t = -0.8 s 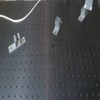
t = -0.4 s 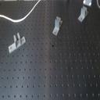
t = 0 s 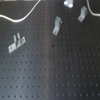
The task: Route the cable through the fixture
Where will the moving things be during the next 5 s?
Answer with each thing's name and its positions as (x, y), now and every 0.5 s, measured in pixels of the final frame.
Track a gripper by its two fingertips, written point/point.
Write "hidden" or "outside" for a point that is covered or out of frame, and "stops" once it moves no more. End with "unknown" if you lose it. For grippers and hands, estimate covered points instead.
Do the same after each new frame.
white cable: (32, 11) (40, 12) (48, 13) (51, 14) (53, 15) (53, 15) (53, 15) (52, 14) (51, 12) (52, 12) (54, 14)
robot gripper: outside outside outside outside (83, 2)/(85, 1) (82, 3)/(84, 2) (82, 4)/(84, 3) (81, 5)/(82, 4) (77, 5)/(79, 4) (77, 5)/(79, 4) (82, 7)/(83, 6)

